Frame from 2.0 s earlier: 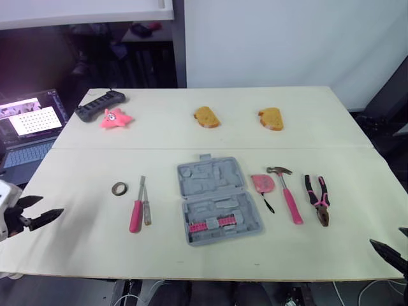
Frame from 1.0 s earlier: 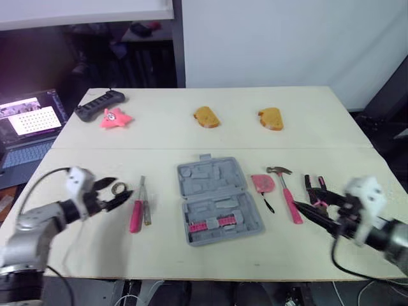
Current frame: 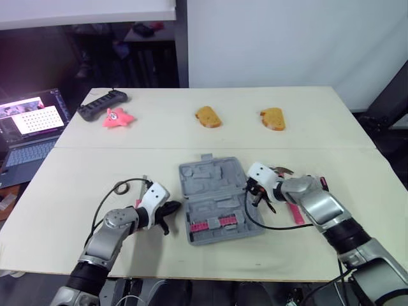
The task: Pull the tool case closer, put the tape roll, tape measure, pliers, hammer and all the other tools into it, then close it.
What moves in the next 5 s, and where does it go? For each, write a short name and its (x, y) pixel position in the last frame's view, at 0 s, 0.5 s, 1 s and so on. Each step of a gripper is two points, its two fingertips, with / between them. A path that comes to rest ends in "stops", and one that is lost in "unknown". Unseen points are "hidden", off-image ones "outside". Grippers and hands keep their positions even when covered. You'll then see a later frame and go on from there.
gray tool case: (220, 200) (211, 215) (202, 236) (201, 244) (202, 246) (203, 248) (203, 248) (204, 247) (208, 251) (213, 253) (217, 252)
left gripper: (180, 203)/(181, 205) (177, 211)/(177, 213) (168, 229)/(168, 232) (168, 235)/(167, 238) (169, 237)/(168, 239) (171, 237)/(170, 239) (170, 235)/(170, 237) (170, 231)/(171, 234) (174, 241)/(174, 244) (177, 245)/(177, 247) (181, 242)/(181, 245)
right gripper: (247, 185)/(246, 188) (240, 204)/(238, 206) (234, 226)/(232, 228) (235, 235)/(233, 238) (237, 238)/(235, 241) (239, 240)/(237, 243) (243, 237)/(241, 239) (243, 240)/(241, 242) (243, 245)/(241, 248) (247, 245)/(245, 247) (252, 243)/(250, 246)

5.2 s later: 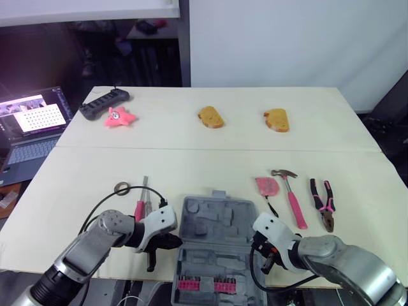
black tape roll: (122, 189) (122, 189) (122, 188) (123, 187) (122, 187) (121, 189) (120, 189) (117, 190) (114, 190) (111, 193) (121, 180)
pink tape measure: (268, 186) (267, 186) (267, 186) (266, 185) (266, 185) (265, 184) (264, 184) (262, 183) (258, 182) stops
pink and black pliers: (324, 204) (324, 203) (323, 203) (322, 202) (321, 201) (320, 200) (320, 200) (317, 199) (313, 197) stops
left gripper: (182, 241)/(182, 244) (172, 235)/(172, 237) (138, 223)/(141, 229) (56, 215)/(71, 233) (50, 212)/(68, 227) (77, 209)/(92, 226) (98, 192)/(110, 211) (110, 184)/(115, 205) (113, 187)/(116, 210) (113, 191)/(116, 204) (122, 181)/(124, 186)
right gripper: (254, 242)/(252, 245) (270, 238)/(268, 241) (311, 236)/(307, 240) (390, 240)/(373, 253) (395, 238)/(369, 258) (367, 220)/(342, 240) (294, 198)/(279, 226) (239, 189)/(232, 223) (231, 189)/(225, 222) stops

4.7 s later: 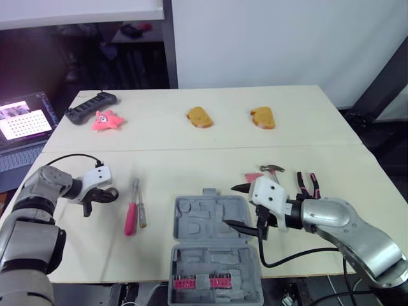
black tape roll: (111, 194) (128, 171) (156, 190) (184, 208) stops
left gripper: (113, 193)/(115, 198) (127, 172)/(130, 177) (155, 191)/(157, 196) (182, 209)/(184, 215) (184, 205)/(185, 212) (185, 200)/(187, 210) (187, 194)/(189, 208) (189, 193)/(191, 202) (191, 199)/(192, 209) (191, 201)/(192, 212) (149, 183)/(150, 193)
right gripper: (230, 188)/(223, 221) (232, 192)/(223, 223) (233, 192)/(223, 223) (234, 192)/(222, 222) (235, 192)/(222, 221) (235, 193)/(223, 222) (236, 193)/(223, 222) (237, 193)/(224, 222) (239, 192)/(225, 220) (240, 191)/(226, 218) (297, 195)/(278, 218)

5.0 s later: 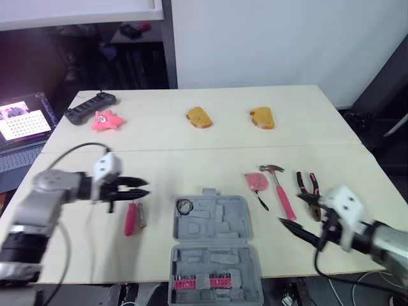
pink tape measure: (256, 182) (258, 182) (261, 183) (260, 182) (260, 182) (257, 182) (257, 188) (264, 223) (268, 246) (268, 251) (268, 254)
left gripper: (149, 183)/(150, 193) (56, 214)/(74, 229) (66, 207)/(82, 224) (126, 195)/(136, 218) (157, 195)/(162, 226) (160, 196)/(164, 229) (163, 198)/(166, 231) (167, 200)/(169, 233) (170, 201)/(171, 234) stops
right gripper: (297, 195)/(278, 218) (362, 213)/(339, 231) (365, 214)/(342, 233) (315, 196)/(292, 213) (274, 191)/(259, 199) (264, 193)/(256, 197) (264, 199)/(260, 201) (267, 234)/(263, 236) (276, 253)/(268, 261) (289, 249)/(275, 266) (294, 241)/(286, 273)

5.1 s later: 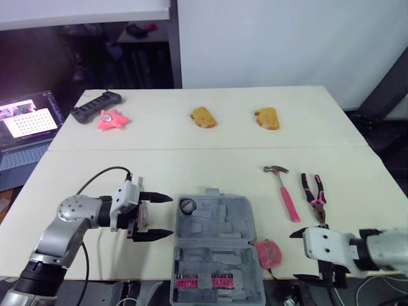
pink tape measure: (268, 254) (270, 256) (270, 256) (268, 226) (246, 205) (239, 208) (236, 208) (233, 207) stops
left gripper: (173, 200)/(174, 232) (169, 207)/(170, 240) (168, 205)/(170, 240) (168, 199)/(170, 231) stops
right gripper: (289, 237)/(293, 275) (261, 237)/(280, 270) (261, 242)/(275, 269) (265, 212)/(270, 240) (245, 194)/(247, 217) (238, 198)/(240, 219) (235, 196)/(237, 220) (233, 195)/(234, 218) (234, 195)/(233, 206) (232, 197)/(230, 204) (233, 199)/(230, 207)

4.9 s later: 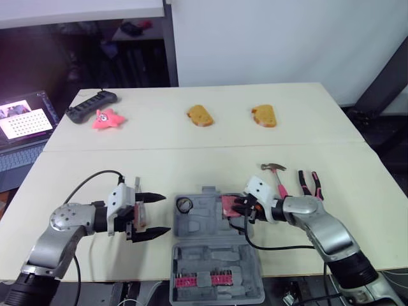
pink and black pliers: (312, 194) (313, 197) (314, 198) (315, 198) (315, 198) (315, 198) (315, 198) (316, 197) (316, 195) (317, 189) (280, 179)
left gripper: (166, 198)/(171, 228) (165, 198)/(170, 228) (159, 196)/(165, 226) (156, 197)/(162, 227) (156, 200)/(162, 230) (156, 203)/(161, 234) (161, 208)/(166, 241) (167, 213)/(171, 247) (168, 212)/(173, 246) (168, 209)/(173, 243) (160, 202)/(166, 233)
right gripper: (234, 200)/(231, 208) (231, 196)/(228, 204) (250, 195)/(246, 202) (275, 198)/(269, 205) (295, 202)/(286, 208) (314, 206)/(302, 211) (321, 207)/(306, 210) (321, 206)/(307, 207) (322, 204)/(312, 205) (324, 199)/(315, 200) (294, 187)/(288, 191)

